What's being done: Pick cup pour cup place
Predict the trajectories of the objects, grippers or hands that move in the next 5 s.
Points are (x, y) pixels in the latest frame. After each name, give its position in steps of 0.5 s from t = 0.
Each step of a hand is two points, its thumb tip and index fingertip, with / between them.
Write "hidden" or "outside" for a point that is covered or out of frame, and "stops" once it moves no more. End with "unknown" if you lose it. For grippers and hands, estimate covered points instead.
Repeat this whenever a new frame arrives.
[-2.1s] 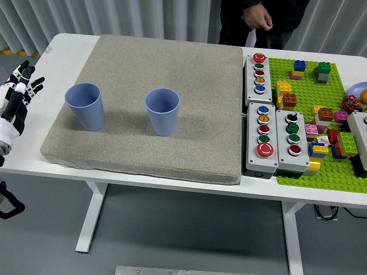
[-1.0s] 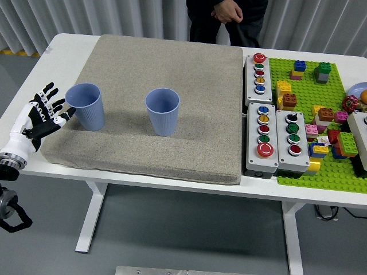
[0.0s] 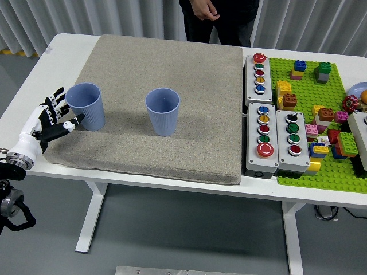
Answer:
white and black robot hand: (84, 115)/(63, 88) (89, 117)/(69, 89) (93, 117)/(73, 89) (96, 117)/(76, 89) (100, 115)/(79, 88) (100, 113)/(79, 88) (102, 111)/(80, 87) (101, 111)/(79, 87) (103, 109)/(82, 88) (106, 109)/(86, 90) (103, 103)/(83, 84)

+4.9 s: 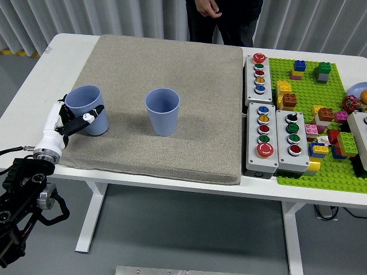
blue ribbed plastic cup: (88, 109) (87, 83) (107, 65) (122, 63) (128, 68) (131, 73) (132, 76) (134, 77) stops
white and black robot hand: (103, 107)/(84, 89) (107, 89)/(87, 64) (125, 82)/(111, 44) (139, 84)/(130, 42) (143, 89)/(139, 47) (144, 93)/(144, 53) (145, 96)/(146, 56) (147, 97)/(150, 58) (147, 96)/(152, 58) stops

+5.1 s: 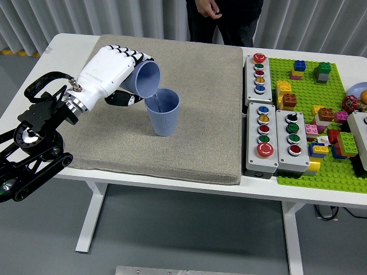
blue ribbed plastic cup: (135, 76) (139, 76) (140, 72) (140, 70) (142, 69) (141, 69) (137, 65) (113, 44) (72, 58) (79, 82) (91, 102)
white and black robot hand: (145, 97)/(154, 60) (147, 98)/(159, 61) (145, 94)/(159, 58) (146, 92)/(160, 57) (147, 92)/(163, 57) (146, 92)/(162, 56) (144, 87)/(155, 50) (132, 63)/(117, 21) (91, 56)/(64, 38) (100, 82)/(73, 65) (110, 101)/(86, 85)
human hand on the left: (218, 12)/(217, 18) (218, 11)/(217, 18) (219, 11)/(218, 17) (220, 10)/(218, 17) (220, 10)/(218, 17) (220, 11)/(219, 17) (221, 11)/(219, 17) (220, 10)/(218, 17) (215, 8)/(212, 15) (206, 5)/(204, 14) (202, 8)/(201, 16)

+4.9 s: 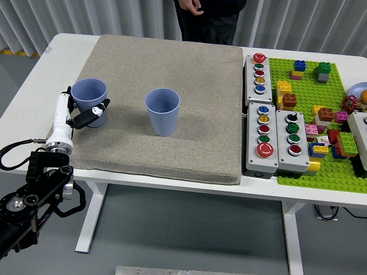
blue ribbed plastic cup: (90, 102) (93, 104) (95, 104) (95, 109) (95, 110) stops
white and black robot hand: (109, 100)/(85, 84) (112, 103)/(89, 86) (111, 103)/(86, 85) (109, 104)/(82, 81) (109, 106)/(81, 83) (109, 108)/(82, 84) (77, 82)/(54, 65) (14, 32)/(0, 27) outside outside outside
human hand on the left: (200, 7)/(200, 14) (208, 14)/(208, 21) (224, 23)/(222, 30) (226, 23)/(226, 30) (217, 20)/(218, 25) (192, 25)/(193, 29) (155, 46)/(159, 50) (134, 63)/(135, 67) (172, 44)/(168, 46) stops
human hand on the right: outside outside outside (201, 14)/(199, 19) (195, 19)/(193, 25) outside (179, 19)/(177, 25) (187, 27)/(185, 32) (196, 39)/(195, 43) (195, 39)/(193, 44) (190, 42)/(190, 47)

